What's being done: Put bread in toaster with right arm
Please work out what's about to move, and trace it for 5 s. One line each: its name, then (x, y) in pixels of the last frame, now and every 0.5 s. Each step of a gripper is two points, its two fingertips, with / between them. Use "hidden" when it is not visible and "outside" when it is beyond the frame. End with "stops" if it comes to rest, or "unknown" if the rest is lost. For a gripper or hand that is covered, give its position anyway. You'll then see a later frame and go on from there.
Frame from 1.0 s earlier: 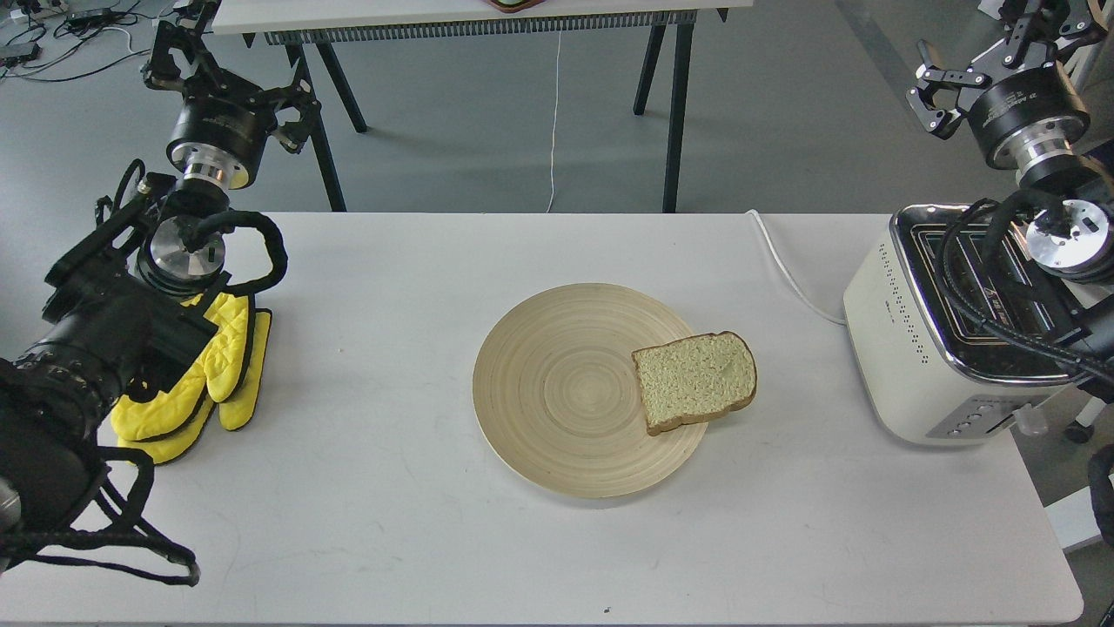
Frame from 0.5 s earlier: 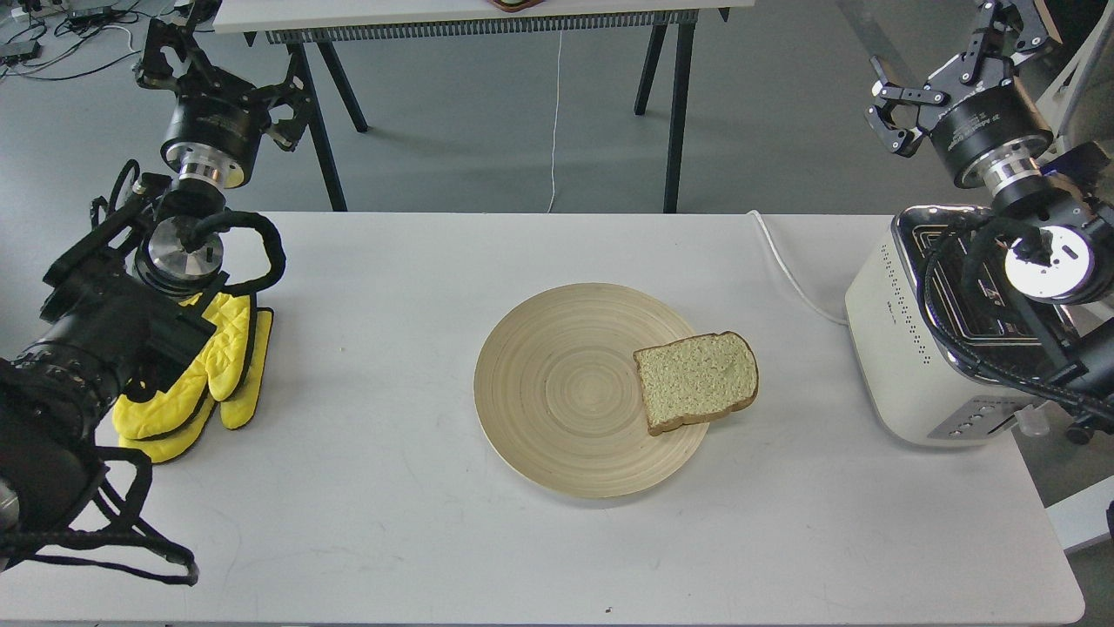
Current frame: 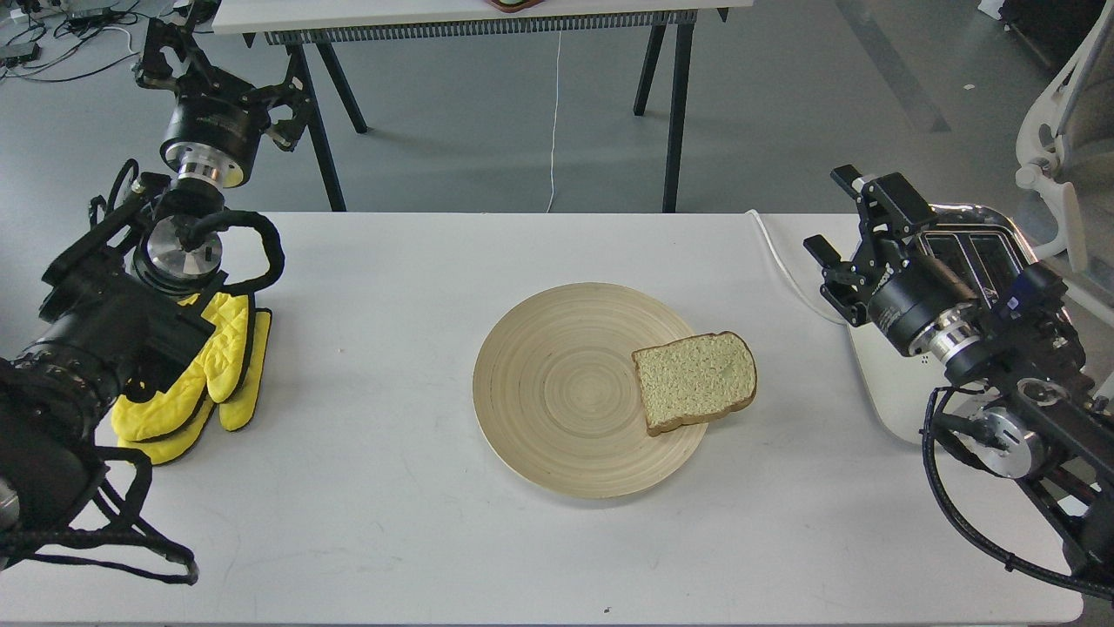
slice of bread: (694, 380) (694, 380) (694, 380) (717, 342) (866, 228) (985, 235) (1004, 245) (1015, 257) (986, 275) (975, 282) (975, 282)
robot's right gripper: (838, 185)/(814, 245) (771, 326)/(777, 364) (736, 358)/(739, 368) (733, 335)/(733, 335) (942, 159)/(943, 159) (1036, 198)/(1037, 199) (1076, 201)/(1077, 201) (1056, 212)/(1079, 219) (1020, 173)/(1078, 199) outside/(1022, 69) (1033, 19)/(936, 79)

